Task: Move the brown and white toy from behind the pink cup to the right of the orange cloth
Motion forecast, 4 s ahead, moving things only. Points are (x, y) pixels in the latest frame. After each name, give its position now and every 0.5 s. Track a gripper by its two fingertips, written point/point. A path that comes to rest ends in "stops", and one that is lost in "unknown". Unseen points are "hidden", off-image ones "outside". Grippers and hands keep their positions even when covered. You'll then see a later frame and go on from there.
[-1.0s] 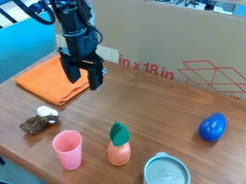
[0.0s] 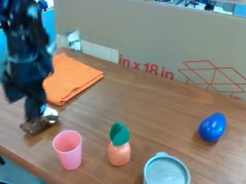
brown and white plush toy: (40, 121) (40, 121) (39, 120) (45, 110) (71, 95) (108, 85) (110, 91) (111, 96) (111, 96)
black robot gripper: (12, 102)/(32, 120) (21, 115)/(36, 131) (28, 122)/(39, 132) (35, 115)/(43, 122) (62, 100)/(69, 106) (101, 89)/(108, 93) (102, 95)/(109, 99) (102, 96)/(118, 101) (97, 89)/(117, 96)

